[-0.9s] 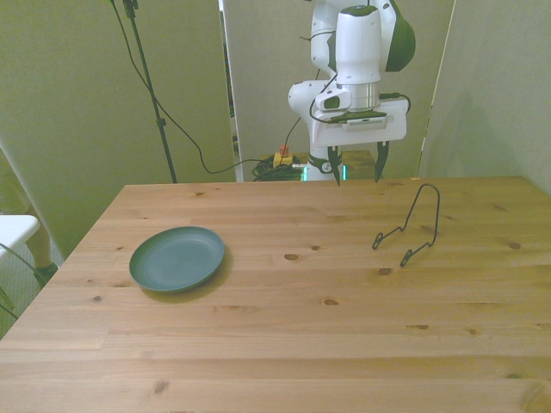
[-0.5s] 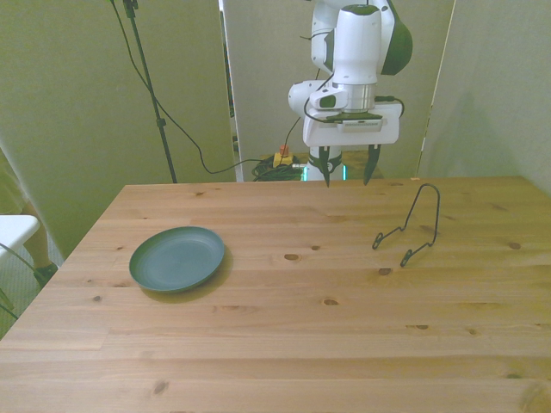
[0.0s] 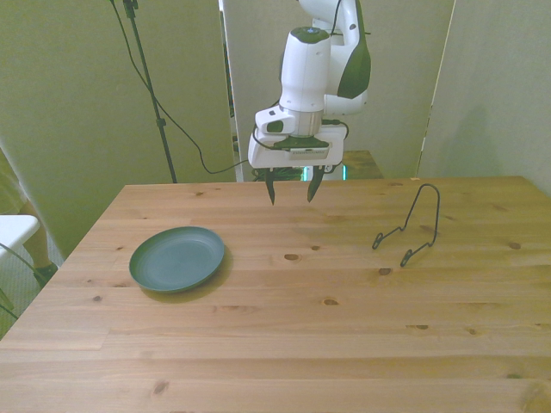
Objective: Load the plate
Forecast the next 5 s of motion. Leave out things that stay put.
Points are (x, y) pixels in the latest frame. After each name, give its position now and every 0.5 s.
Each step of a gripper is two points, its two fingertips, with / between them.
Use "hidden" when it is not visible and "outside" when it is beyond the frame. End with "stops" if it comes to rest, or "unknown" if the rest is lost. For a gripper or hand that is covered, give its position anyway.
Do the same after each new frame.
teal plate: (177, 259) (177, 259) (177, 259) (177, 259) (177, 259) (176, 259) (174, 261) (170, 263) (167, 264) (184, 248) (226, 198)
robot gripper: (273, 205)/(309, 202) (251, 211)/(285, 207) (240, 215)/(272, 212) (209, 220)/(241, 218) (188, 231)/(219, 230) (178, 238)/(205, 234) (179, 241)/(198, 235) (187, 243)/(197, 239) (196, 246)/(200, 244) (214, 228)/(219, 226) (249, 173)/(254, 170)

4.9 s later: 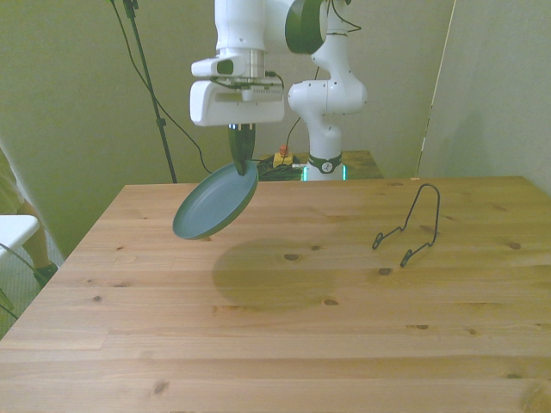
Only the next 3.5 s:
teal plate: (215, 200) (270, 194) (318, 190) (358, 190) (398, 189) (418, 198) (426, 197) (422, 202)
robot gripper: (241, 176)/(245, 173) (282, 163)/(287, 160) (320, 155)/(324, 151) (353, 154)/(356, 150) (385, 153)/(388, 149) (410, 162)/(414, 158) (420, 160)/(423, 156) (415, 166)/(418, 162)

